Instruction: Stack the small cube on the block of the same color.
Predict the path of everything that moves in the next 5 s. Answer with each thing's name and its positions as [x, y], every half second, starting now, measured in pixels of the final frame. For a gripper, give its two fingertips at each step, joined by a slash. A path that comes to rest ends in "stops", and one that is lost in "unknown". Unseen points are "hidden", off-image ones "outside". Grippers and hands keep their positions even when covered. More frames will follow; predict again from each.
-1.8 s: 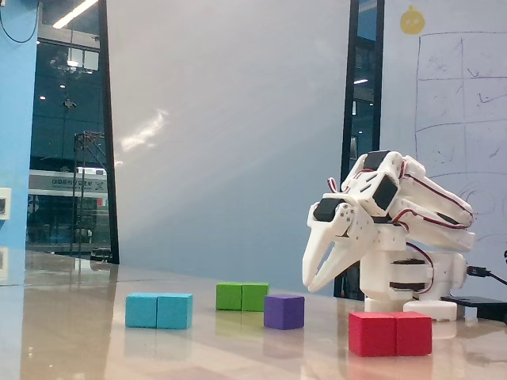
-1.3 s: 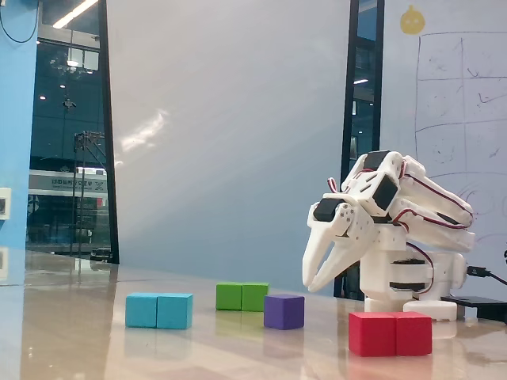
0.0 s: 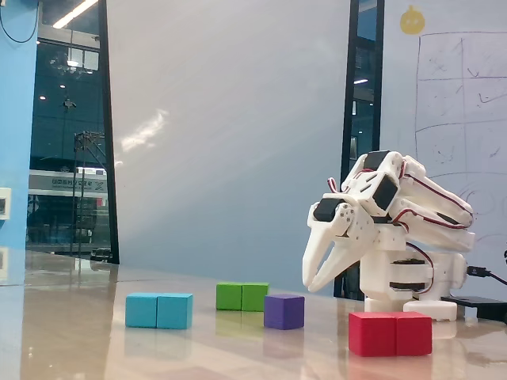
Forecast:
white robot gripper: [306, 286]/[311, 291] [306, 286]/[311, 291] [296, 228]/[301, 234] [254, 207]/[259, 213] [223, 206]/[229, 210] [241, 216]/[248, 219] [271, 215]/[277, 218] [266, 214]/[272, 217] [244, 214]/[251, 217] [277, 214]/[284, 217] [229, 213]/[236, 215]

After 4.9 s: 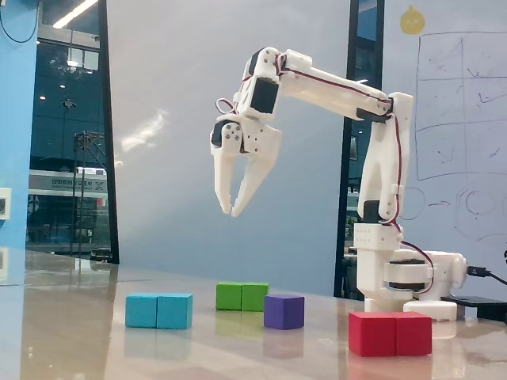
white robot gripper: [227, 214]/[234, 216] [233, 208]/[240, 212] [239, 203]/[245, 208] [259, 226]/[264, 232] [285, 252]/[289, 258] [299, 268]/[304, 274] [304, 280]/[310, 285] [305, 285]/[311, 290] stops

